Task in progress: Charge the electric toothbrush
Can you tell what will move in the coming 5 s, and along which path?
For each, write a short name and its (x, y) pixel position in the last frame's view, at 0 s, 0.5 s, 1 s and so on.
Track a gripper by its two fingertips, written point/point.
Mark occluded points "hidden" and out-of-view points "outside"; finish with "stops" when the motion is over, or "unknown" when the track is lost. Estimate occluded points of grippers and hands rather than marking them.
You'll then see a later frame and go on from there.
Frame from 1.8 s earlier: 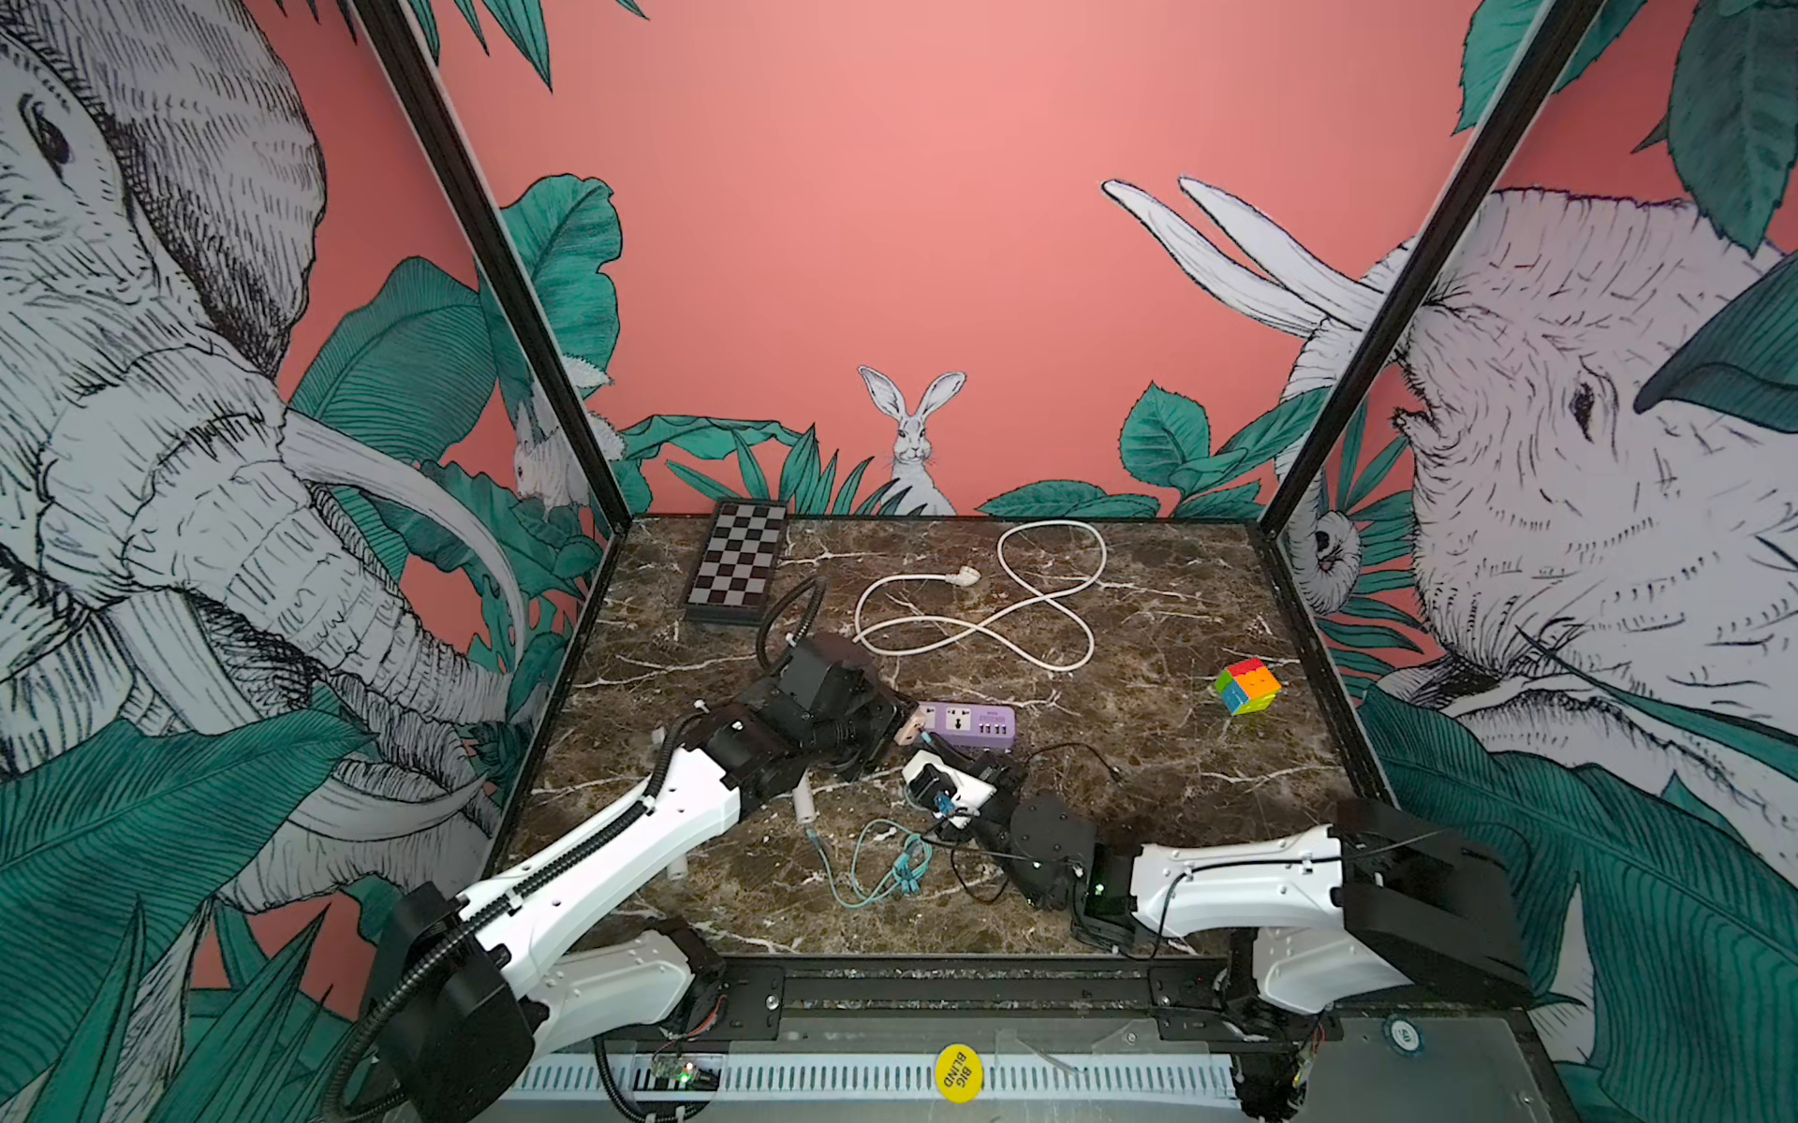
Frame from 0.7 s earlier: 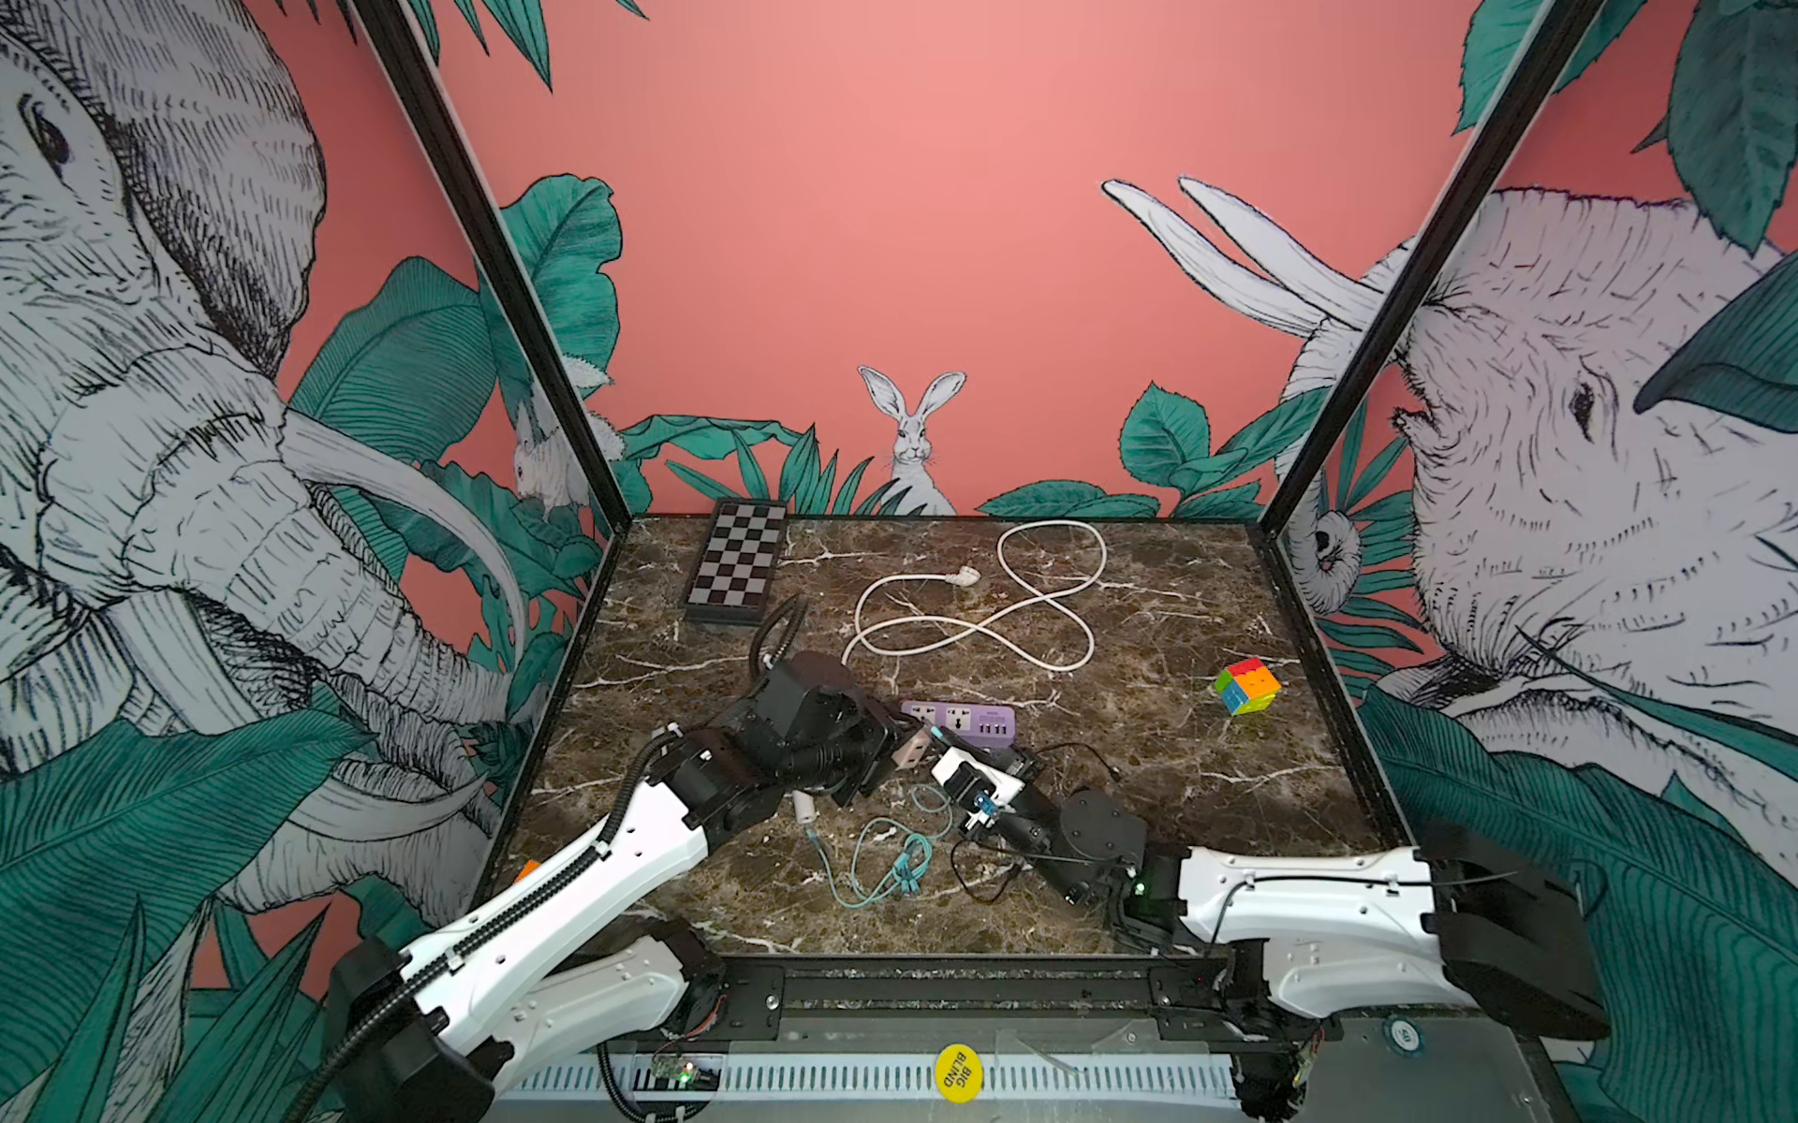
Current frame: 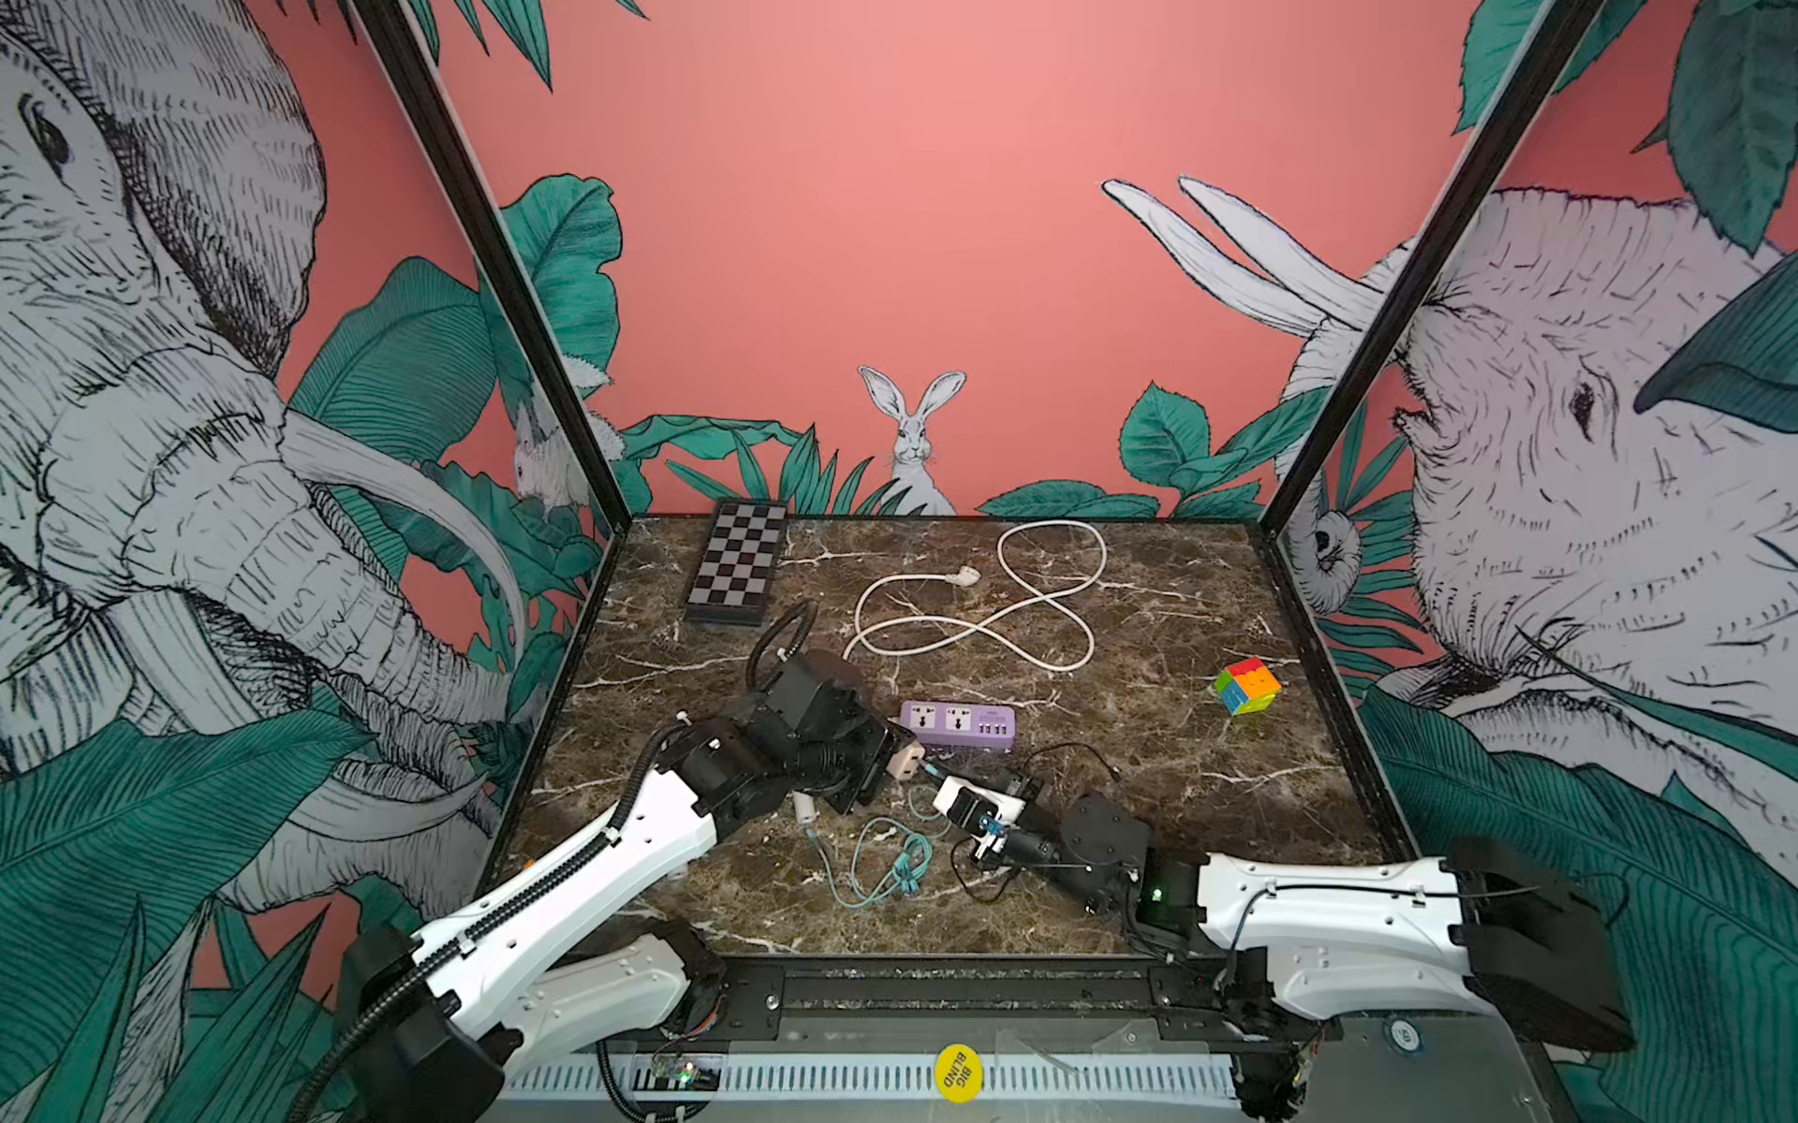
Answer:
robot's left gripper: (898, 767)/(913, 737) (899, 770)/(915, 740) (897, 769)/(914, 740) (894, 763)/(911, 733) (892, 760)/(909, 731) (890, 754)/(907, 726) (888, 750)/(905, 721) (892, 749)/(908, 719) (906, 738)/(920, 710) stops
robot's right gripper: (930, 775)/(932, 772) (924, 773)/(926, 770) (926, 771)/(927, 768) (923, 765)/(925, 762) (918, 761)/(920, 758) (911, 754)/(913, 752) (908, 749)/(910, 747) (925, 770)/(951, 738) (971, 711)/(1034, 682) (935, 736)/(984, 720) (912, 737)/(944, 725)

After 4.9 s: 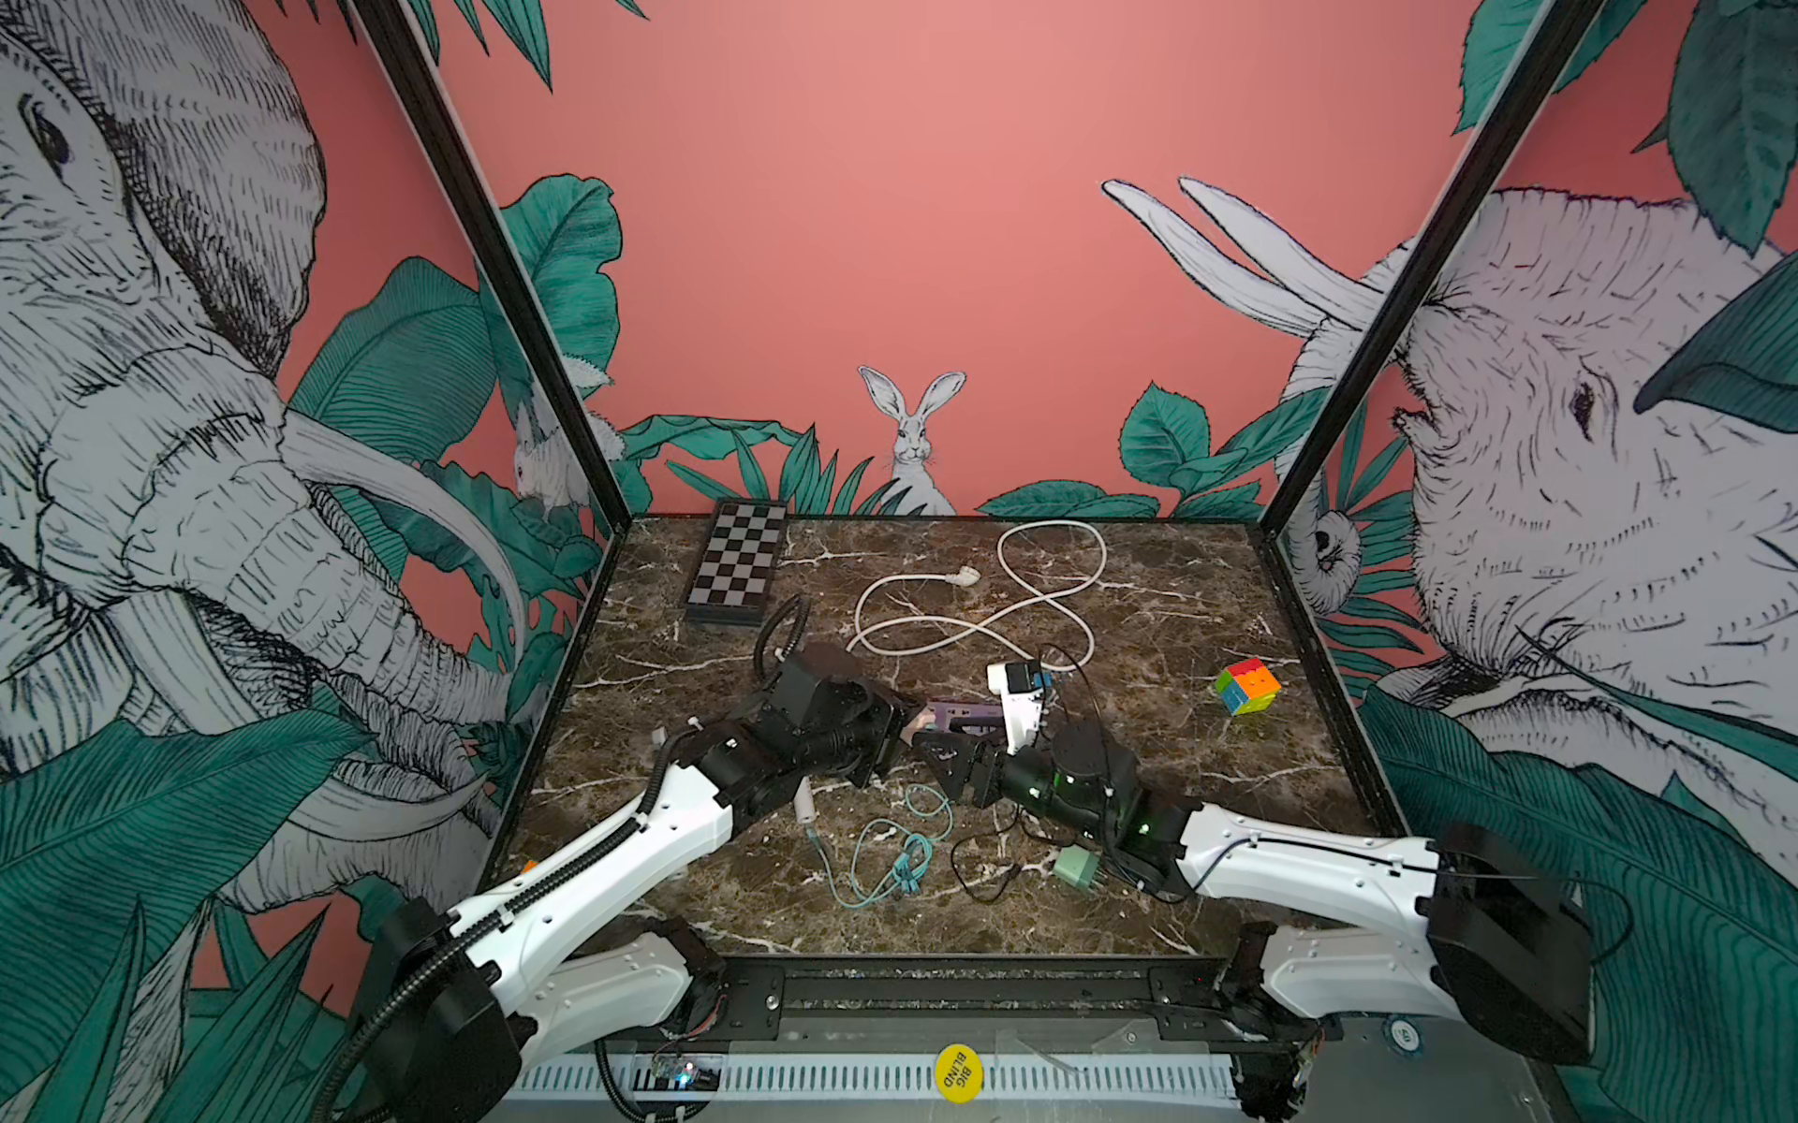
robot's left gripper: (912, 732)/(923, 703) (912, 732)/(923, 702) (912, 731)/(922, 702) (910, 731)/(920, 702) (908, 732)/(918, 703) (891, 732)/(909, 679) (749, 726)/(811, 677) (645, 742)/(733, 721) (606, 756)/(698, 731) stops
robot's right gripper: (915, 738)/(948, 725) (912, 721)/(937, 716) (902, 721)/(919, 716) (902, 719)/(915, 716) (900, 721)/(912, 718) (929, 709)/(941, 708) (956, 688)/(970, 679) (931, 710)/(936, 694) stops

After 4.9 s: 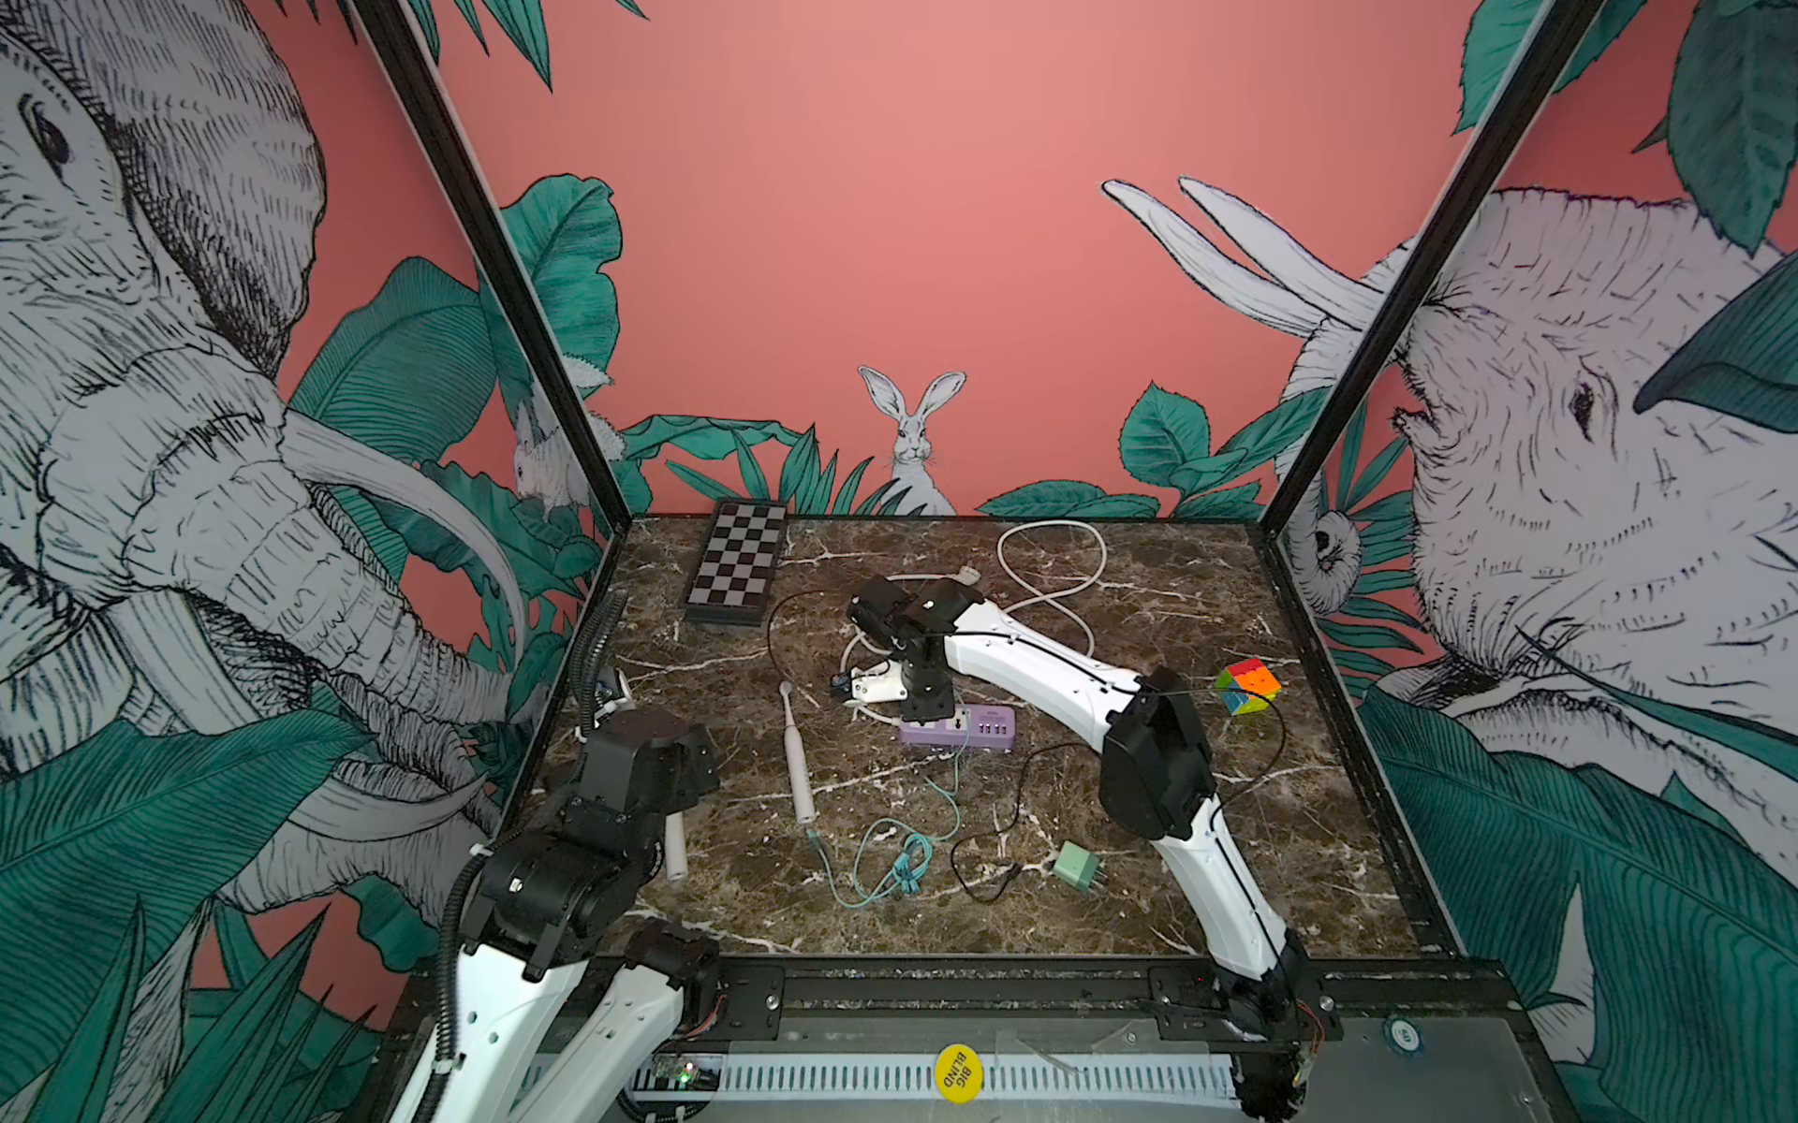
robot's right gripper: (924, 709)/(922, 693) (917, 709)/(917, 693) (916, 710)/(916, 695) (913, 712)/(913, 697) (915, 718)/(914, 696) (918, 728)/(916, 681) (908, 744)/(905, 691) (900, 743)/(901, 681) (854, 828)/(857, 789) (803, 858)/(813, 830) (814, 851)/(826, 831)

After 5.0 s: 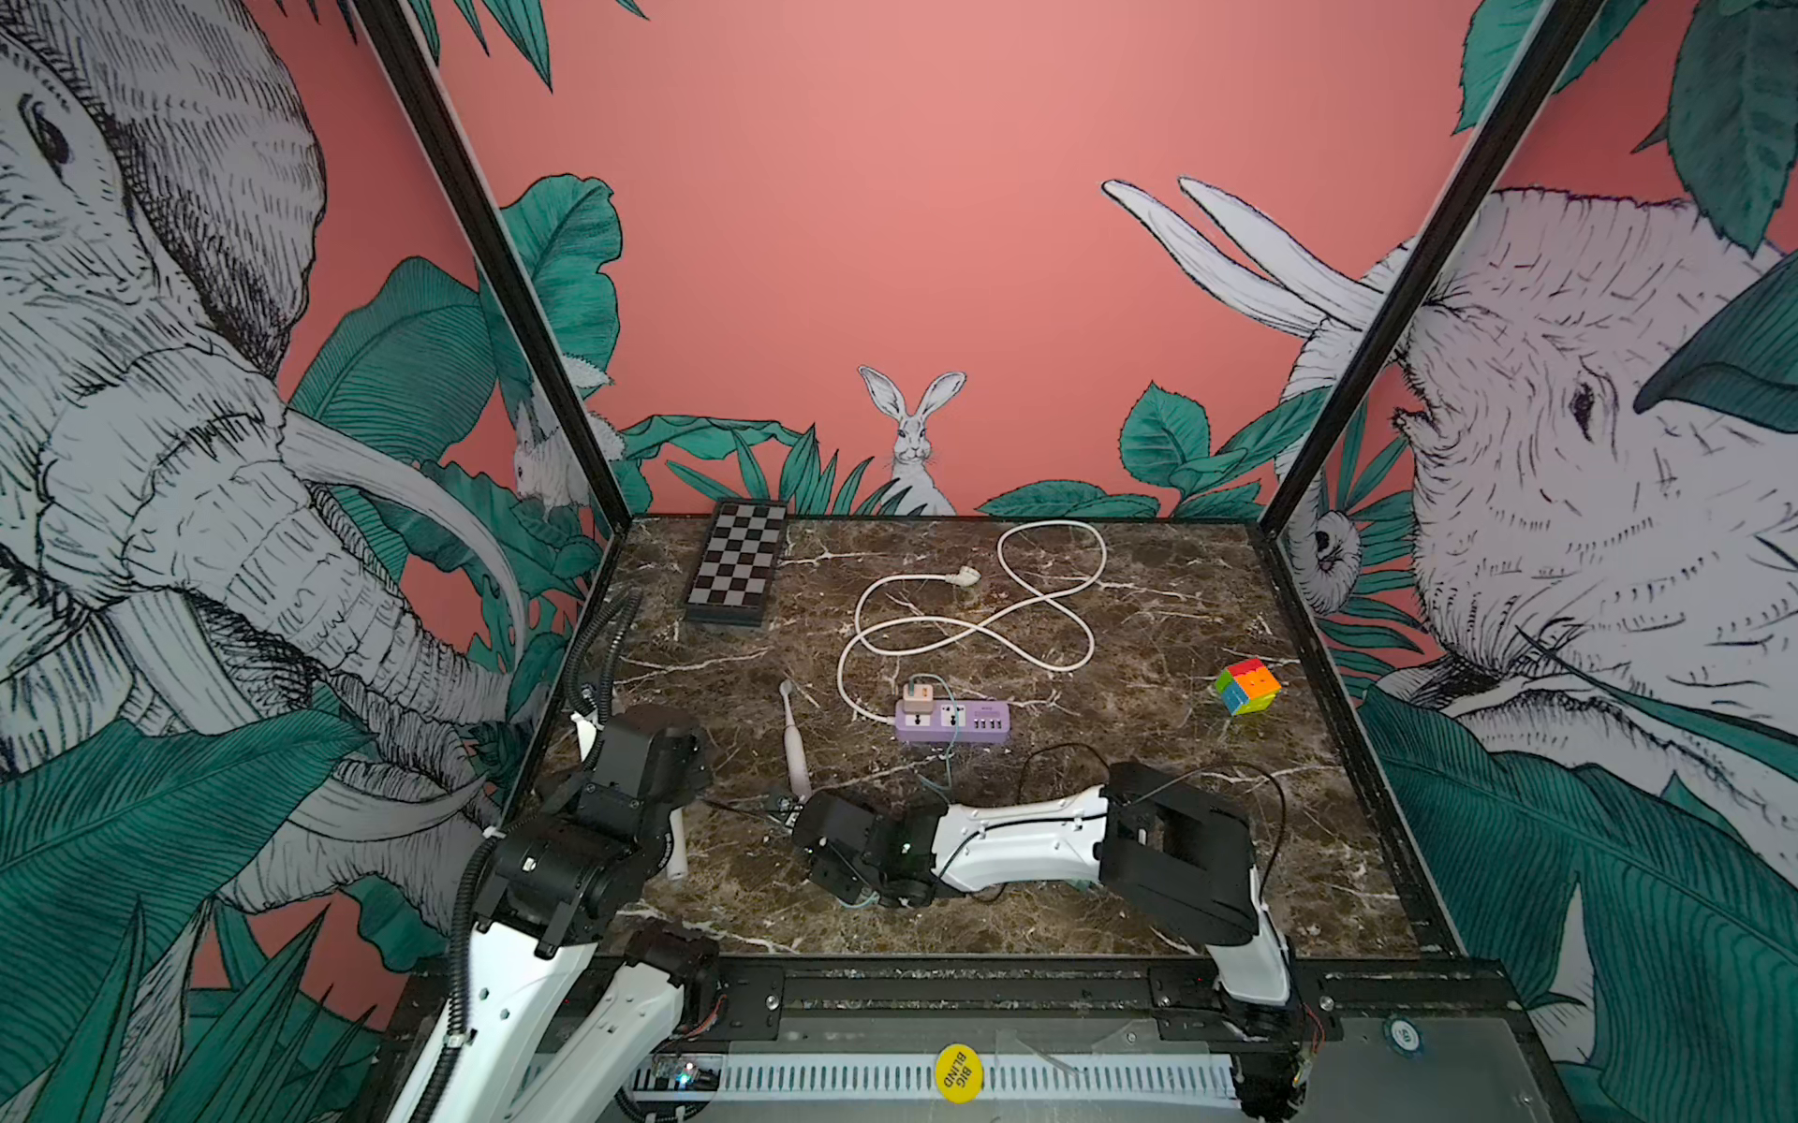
teal charging cable: (891, 845) (891, 845) (891, 845) (893, 845) (893, 845) (893, 845) (901, 842) (916, 833) stops
robot's left gripper: (581, 771)/(673, 735) (582, 771)/(674, 735) (598, 769)/(689, 737) (691, 783)/(768, 752) (630, 799)/(713, 760) (627, 801)/(710, 761) (648, 804)/(730, 768) (736, 822)/(803, 791) (831, 822)/(865, 780) (854, 810)/(871, 781) (857, 800)/(867, 783)
robot's right gripper: (814, 851)/(826, 831) (820, 850)/(826, 839) (849, 843)/(850, 842) (854, 813)/(859, 805) (832, 867)/(846, 839) (834, 852)/(844, 833) (841, 839)/(841, 838) (880, 813)/(880, 812) (869, 811)/(869, 811) stops

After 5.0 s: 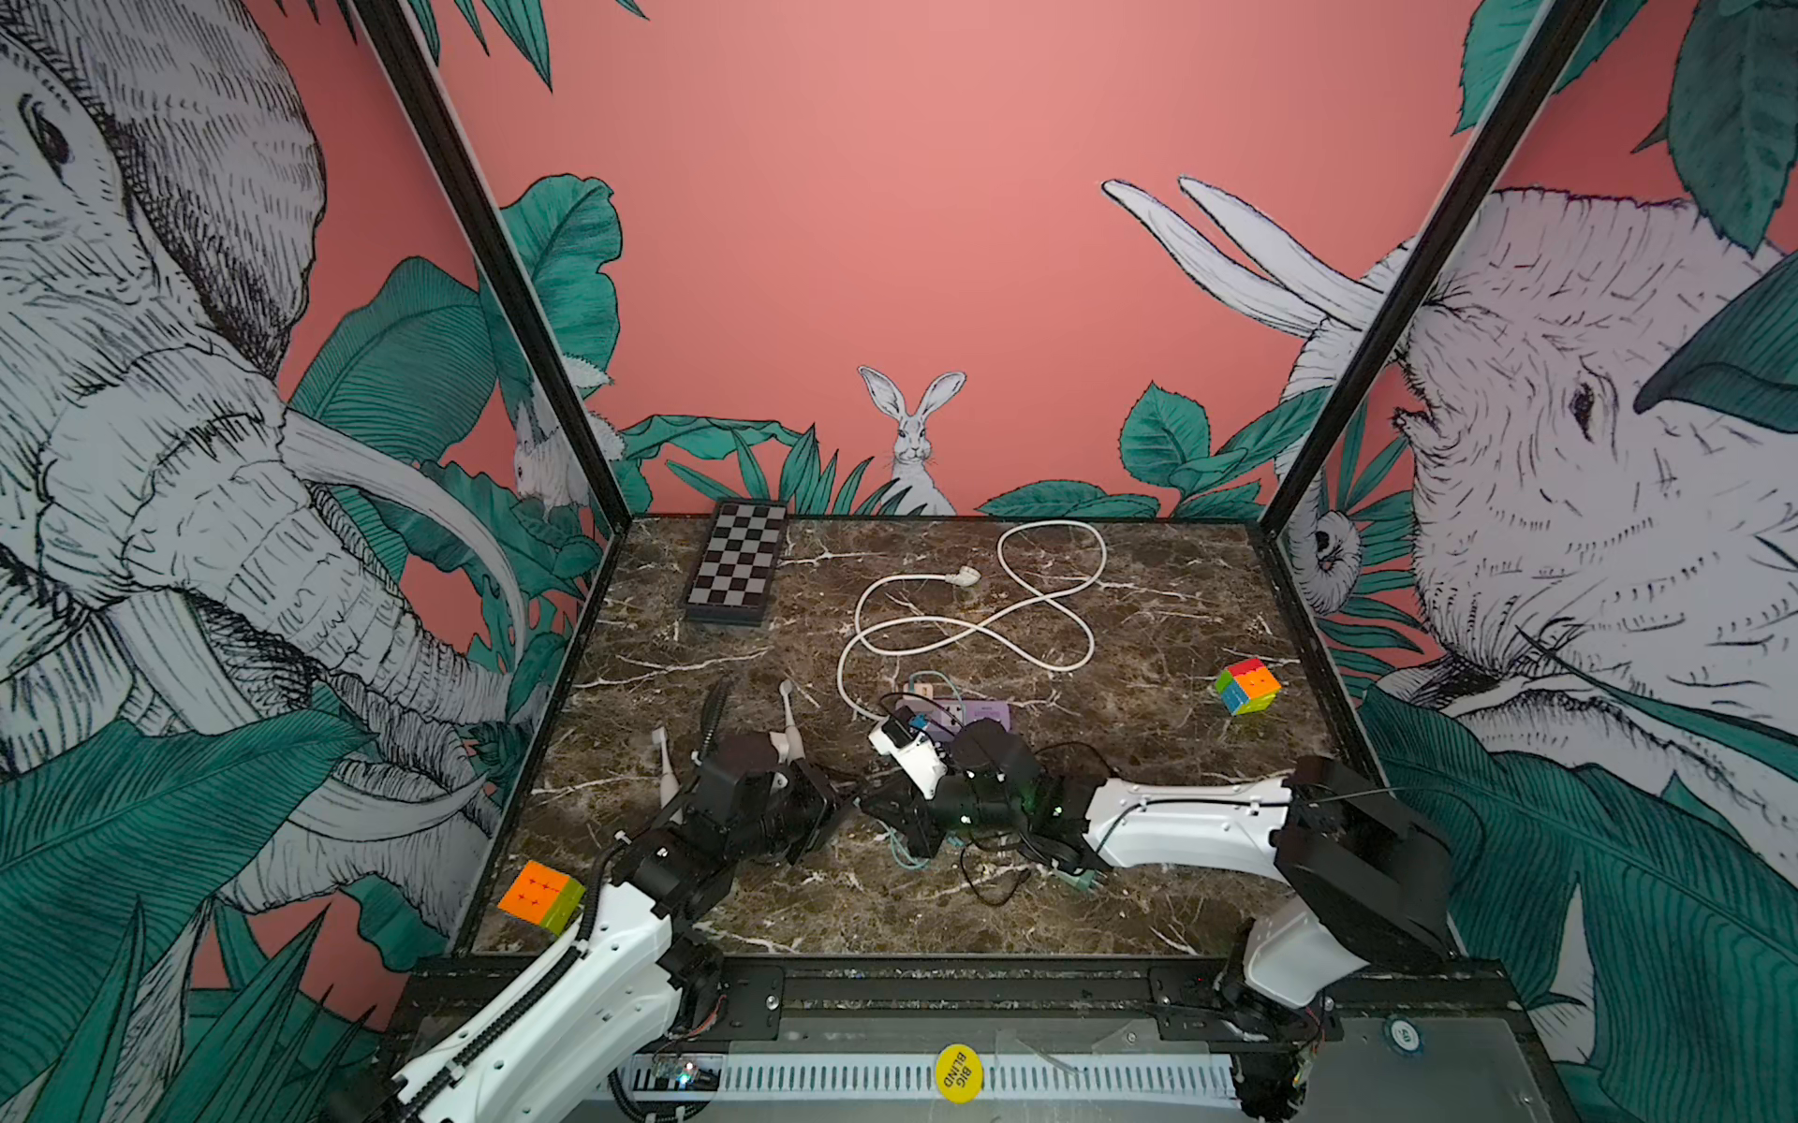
robot's left gripper: (857, 800)/(867, 783) (858, 796)/(863, 787) (858, 799)/(861, 793) (854, 797)/(857, 791) (850, 797)/(853, 791) (850, 796)/(852, 790) (849, 795)/(851, 789) (848, 794)/(850, 788) (848, 794)/(850, 788) (825, 810)/(838, 777) (762, 818)/(804, 772)

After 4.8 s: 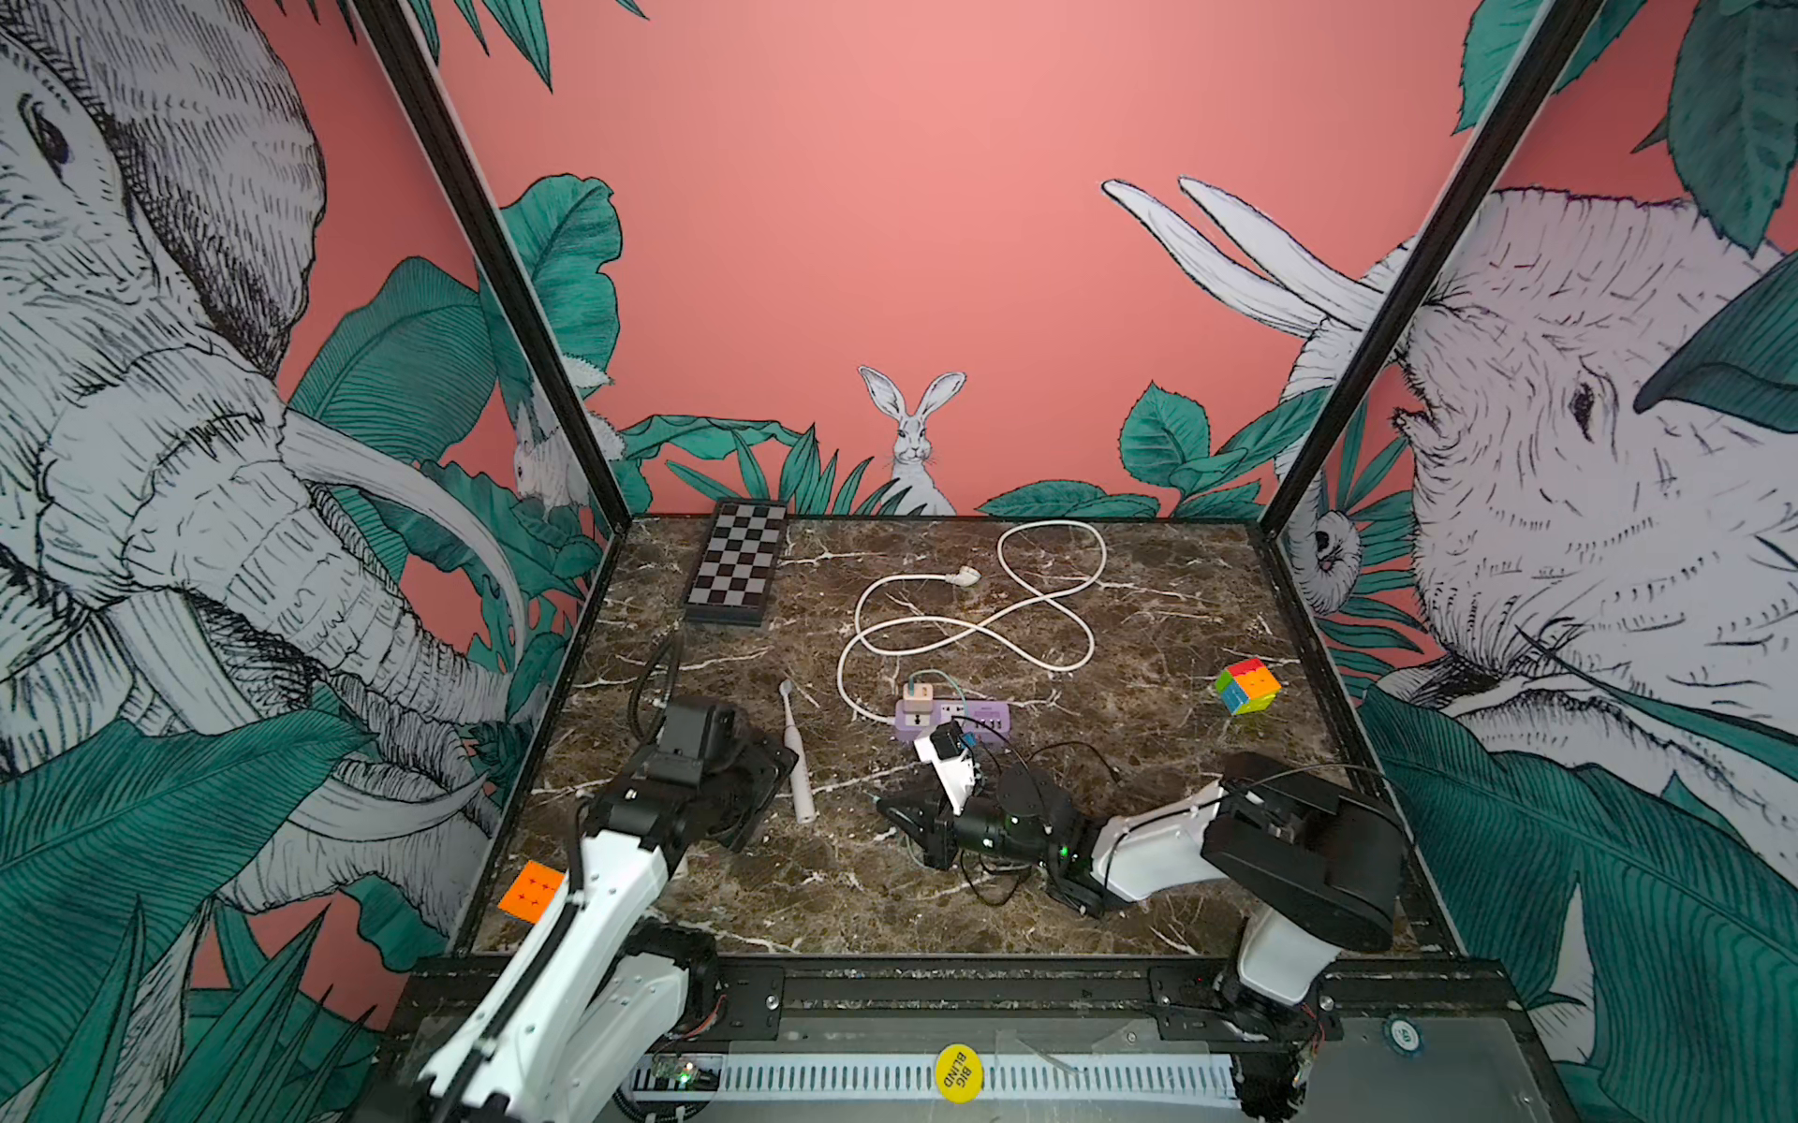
robot's left gripper: (763, 811)/(797, 757) (763, 813)/(806, 778) (780, 807)/(812, 787) (784, 807)/(811, 791) (799, 803)/(818, 793) (803, 803)/(818, 795) (805, 805)/(820, 796) (827, 761)/(841, 749) (831, 772)/(844, 757) stops
robot's right gripper: (878, 807)/(879, 806) (878, 820)/(879, 819) (879, 832)/(879, 831) (880, 843)/(880, 842) (875, 848)/(876, 847) (877, 852)/(878, 851) (874, 849)/(874, 848) (879, 834)/(879, 833) (878, 812)/(879, 811) stops

